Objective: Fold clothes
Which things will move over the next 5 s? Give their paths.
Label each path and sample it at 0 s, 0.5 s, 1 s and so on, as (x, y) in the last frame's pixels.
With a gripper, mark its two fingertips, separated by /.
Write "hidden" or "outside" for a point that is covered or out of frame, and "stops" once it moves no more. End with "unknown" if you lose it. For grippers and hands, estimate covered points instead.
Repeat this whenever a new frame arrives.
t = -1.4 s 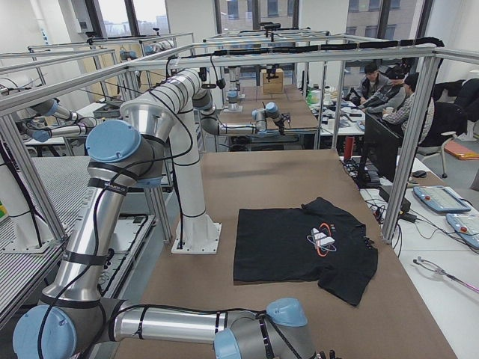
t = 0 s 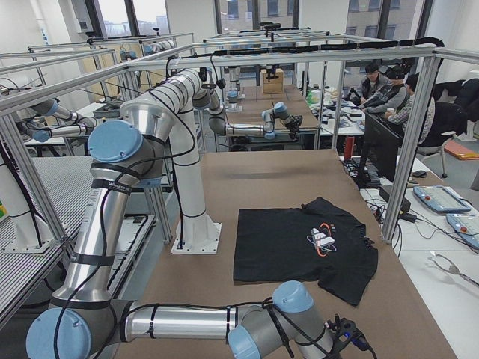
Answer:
left gripper: (293, 140)/(296, 139) (301, 158)/(304, 157) (309, 176)/(312, 176) (314, 188)/(317, 188) (315, 193)/(318, 193) (316, 197)/(319, 197) (317, 200)/(320, 200) (318, 199)/(320, 199) (318, 199)/(320, 199) (318, 200)/(320, 200) (317, 204)/(319, 204)

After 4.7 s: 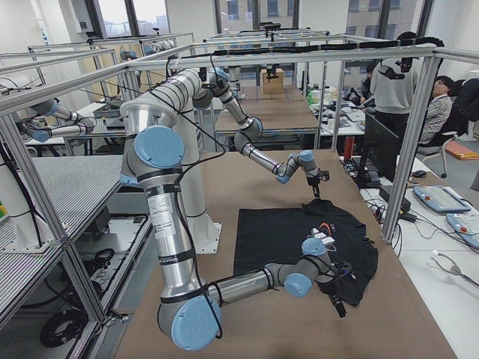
left gripper: (317, 200)/(320, 200) (316, 206)/(319, 206) (316, 212)/(318, 212) (316, 216)/(318, 215) stops
right gripper: (341, 317)/(346, 315) (341, 317)/(345, 315) (341, 317)/(345, 315) (343, 314)/(347, 312) (348, 307)/(352, 304) (353, 309)/(357, 307) (354, 311)/(358, 309) (353, 307)/(356, 306) (352, 296)/(355, 295) (351, 280)/(354, 278) (347, 267)/(350, 265)

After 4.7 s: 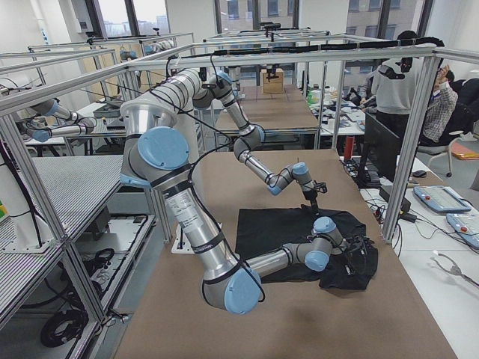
left gripper: (317, 216)/(320, 215) (317, 216)/(320, 215) (317, 216)/(320, 215) (317, 215)/(320, 215) (317, 214)/(320, 214) (313, 210)/(316, 210) (300, 206)/(303, 205) (280, 205)/(283, 205) (260, 204)/(263, 204) (245, 205)/(248, 205) (239, 209)/(242, 209)
right gripper: (350, 274)/(353, 273) (345, 263)/(348, 262) (340, 252)/(343, 250) (338, 250)/(341, 248) (336, 250)/(340, 248) (329, 253)/(333, 250) (307, 259)/(311, 256) (276, 267)/(279, 264) (245, 274)/(248, 271) (227, 280)/(230, 276) (228, 283)/(231, 280)

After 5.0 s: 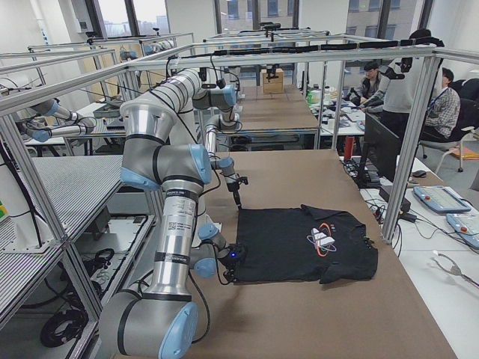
left gripper: (239, 209)/(242, 209) (238, 211)/(241, 211) (237, 212)/(240, 212) (238, 211)/(240, 211) (239, 210)/(241, 210) (239, 210)/(241, 210) (239, 210)/(241, 210) (239, 210)/(241, 210) (239, 210)/(241, 210) (246, 204)/(248, 204) (254, 197)/(257, 197)
right gripper: (228, 283)/(231, 280) (228, 283)/(231, 280) (228, 283)/(231, 280) (228, 283)/(231, 280) (228, 283)/(231, 280) (231, 286)/(234, 282) (234, 288)/(237, 285) (235, 284)/(238, 282) (235, 282)/(237, 280) (242, 273)/(245, 271) (251, 263)/(254, 261)

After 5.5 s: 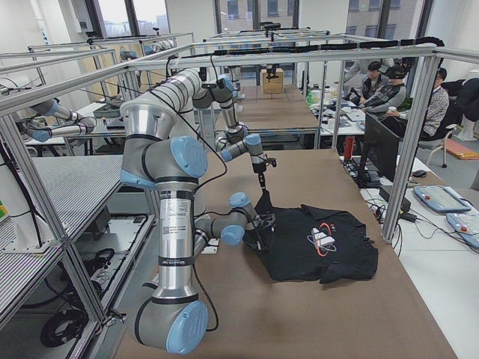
black printed T-shirt: (311, 243) (293, 241) (275, 238) (260, 237) (266, 238) (271, 240) (275, 240) (276, 240) stops
left gripper: (263, 189)/(265, 189) (249, 182)/(252, 182) (236, 175)/(238, 175) (227, 169)/(229, 169) (247, 172)/(249, 172) (267, 174)/(269, 174) (280, 179)/(283, 179) (287, 187)/(289, 187) (294, 195)/(296, 195) (292, 198)/(295, 198) (285, 198)/(288, 198)
right gripper: (260, 253)/(263, 251) (243, 244)/(246, 243) (226, 236)/(229, 234) (215, 229)/(218, 227) (238, 236)/(241, 234) (261, 243)/(264, 241) (277, 250)/(280, 249) (287, 259)/(290, 257) (297, 267)/(300, 265) (301, 270)/(304, 268) (302, 270)/(305, 268)

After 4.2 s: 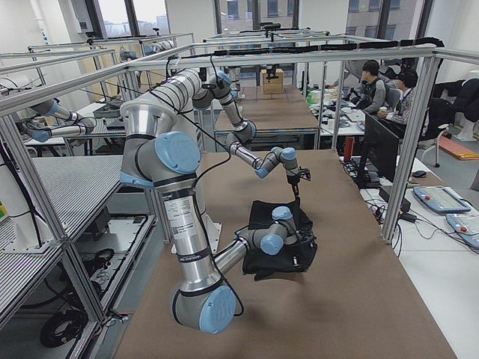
black printed T-shirt: (278, 239) (278, 239) (278, 239) (278, 239) (278, 239) (278, 239) (278, 239) (281, 235) (287, 231) (297, 232) (309, 233)
left gripper: (296, 197)/(299, 197) (290, 198)/(292, 198) (283, 198)/(286, 198) (274, 199)/(278, 199) (262, 203)/(266, 203) (255, 204)/(259, 204) (255, 201)/(257, 201) (264, 198)/(267, 198) (281, 193)/(284, 193) (302, 194)/(304, 194) (322, 196)/(325, 196)

